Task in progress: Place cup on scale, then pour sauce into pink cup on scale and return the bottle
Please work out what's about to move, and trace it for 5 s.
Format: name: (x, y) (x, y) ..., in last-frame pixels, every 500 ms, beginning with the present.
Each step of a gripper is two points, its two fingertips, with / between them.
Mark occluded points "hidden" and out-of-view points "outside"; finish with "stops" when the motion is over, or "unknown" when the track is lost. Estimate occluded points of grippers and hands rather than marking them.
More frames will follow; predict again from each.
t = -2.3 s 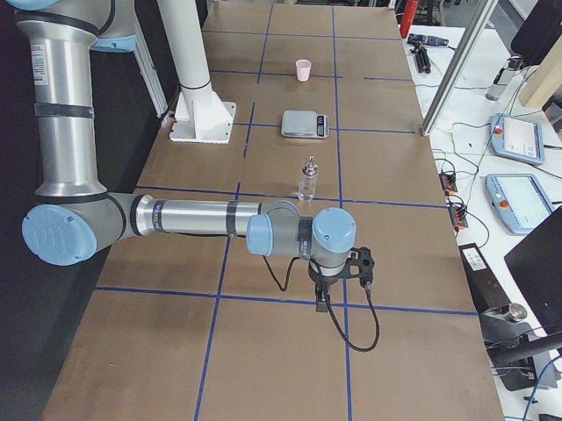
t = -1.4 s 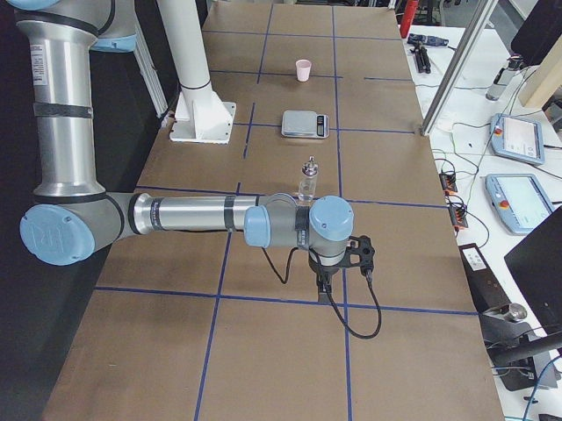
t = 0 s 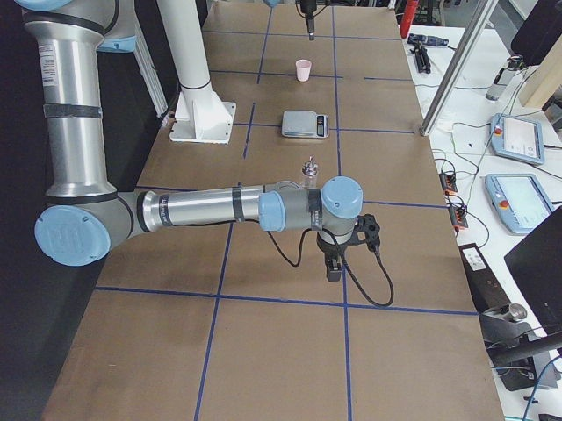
pink cup: (303, 70) (303, 70) (303, 70) (303, 70) (303, 70) (301, 65) (303, 71) (305, 78) (305, 90) (305, 103) (305, 110)
robot's left gripper: (310, 32)/(312, 39) (305, 48)/(308, 56) (303, 55)/(305, 63) (301, 58)/(303, 66) (301, 64)/(302, 66) (300, 58)/(300, 58) (304, 57)/(304, 57) (301, 75)/(301, 75) (302, 93)/(302, 94) (303, 104)/(304, 104) (303, 105)/(303, 105)
robot's right gripper: (326, 245)/(330, 275) (329, 237)/(333, 266) (330, 233)/(334, 263) (330, 233)/(335, 262) (331, 232)/(335, 261) (334, 219)/(339, 247) (330, 188)/(332, 214) (313, 153)/(312, 177) (296, 138)/(293, 159) (290, 137)/(287, 157) (286, 139)/(283, 159)

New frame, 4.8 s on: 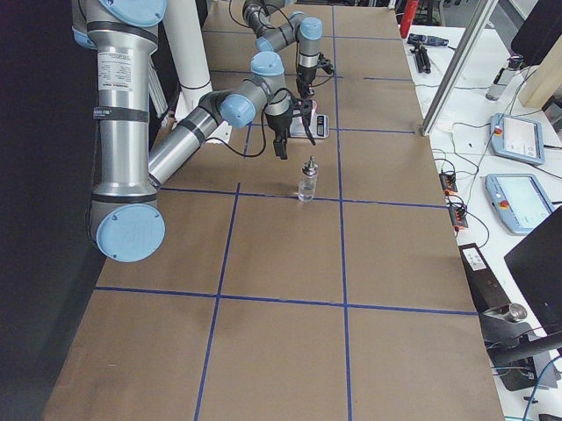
robot's left gripper: (303, 105)/(303, 105) (302, 106)/(303, 106) (299, 100)/(303, 106) (297, 87)/(303, 96) (299, 64)/(303, 72) (302, 46)/(303, 55) (302, 39)/(303, 48) (305, 33)/(305, 43) (308, 25)/(307, 35) stops
robot's right gripper: (288, 138)/(285, 158) (285, 140)/(282, 160) (283, 141)/(280, 161) (283, 145)/(281, 163) (281, 150)/(280, 168) (288, 157)/(287, 173) (296, 164)/(296, 182) (298, 172)/(300, 189) (300, 175)/(301, 192) stops

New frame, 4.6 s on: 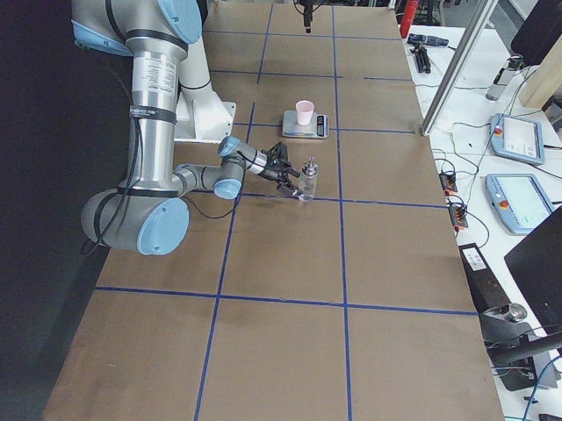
clear glass sauce bottle: (308, 182) (308, 182) (310, 177) (312, 170) (314, 162) (317, 150) (320, 136) (324, 126) (325, 123) (322, 119) (320, 117)
robot's left gripper: (310, 21)/(308, 32) (311, 21)/(309, 32) (311, 20)/(310, 31) (311, 20)/(310, 30) (311, 20)/(310, 30) (312, 19)/(310, 30) (313, 17)/(311, 28) (321, 2)/(316, 14) outside outside outside
robot's right gripper: (300, 177)/(302, 193) (303, 178)/(306, 194) (307, 178)/(309, 194) (309, 176)/(312, 191) (316, 167)/(319, 178) (319, 148)/(323, 158) (323, 134)/(328, 142) (324, 129)/(332, 133) (327, 125)/(335, 125) (323, 124)/(330, 121) (322, 123)/(329, 116)

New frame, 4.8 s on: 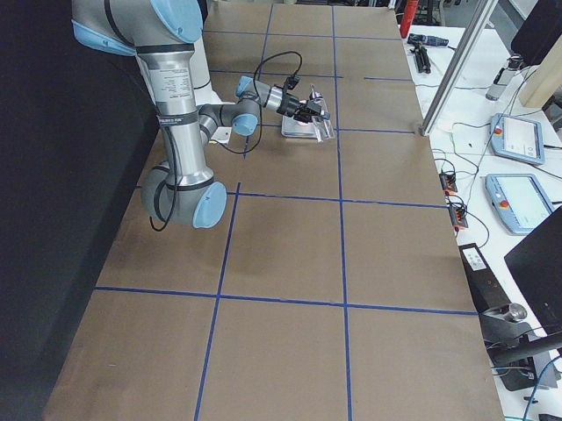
robot's right gripper: (323, 123)/(329, 118) (322, 123)/(329, 116) (323, 122)/(329, 112) (319, 122)/(324, 110) stops

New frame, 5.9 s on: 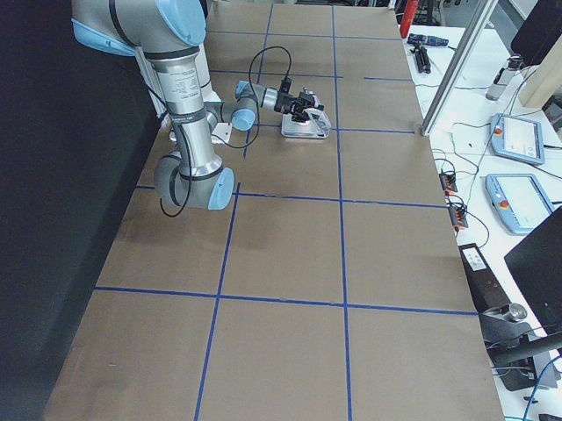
clear glass sauce bottle: (316, 116) (320, 119) (323, 123) (325, 130) (324, 146) (322, 161) (320, 173) (319, 174) (318, 175) stops
robot's right gripper: (319, 119)/(324, 110) (320, 118)/(324, 114) (327, 119)/(331, 120) (329, 133)/(331, 138) (325, 149)/(324, 159) (325, 166)/(323, 177) (326, 174)/(322, 185) (325, 174)/(321, 185) (323, 176)/(319, 186) stops

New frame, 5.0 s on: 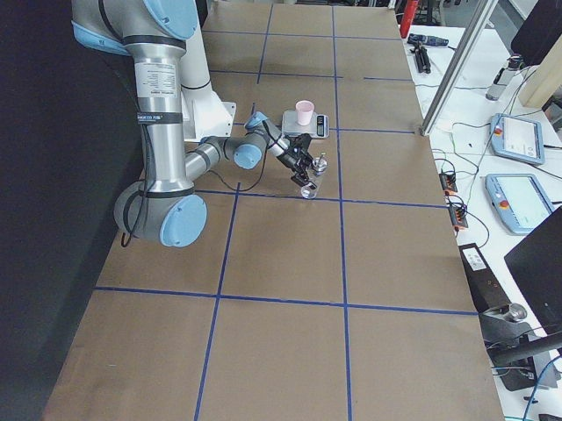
robot's right gripper: (319, 177)/(315, 188) (319, 179)/(315, 190) (319, 179)/(315, 190) (319, 180)/(314, 192) (317, 178)/(311, 193) (307, 175)/(301, 192) (290, 173)/(284, 189) (277, 157)/(270, 172) (282, 137)/(275, 150) (305, 134)/(302, 145) (333, 154)/(337, 171)

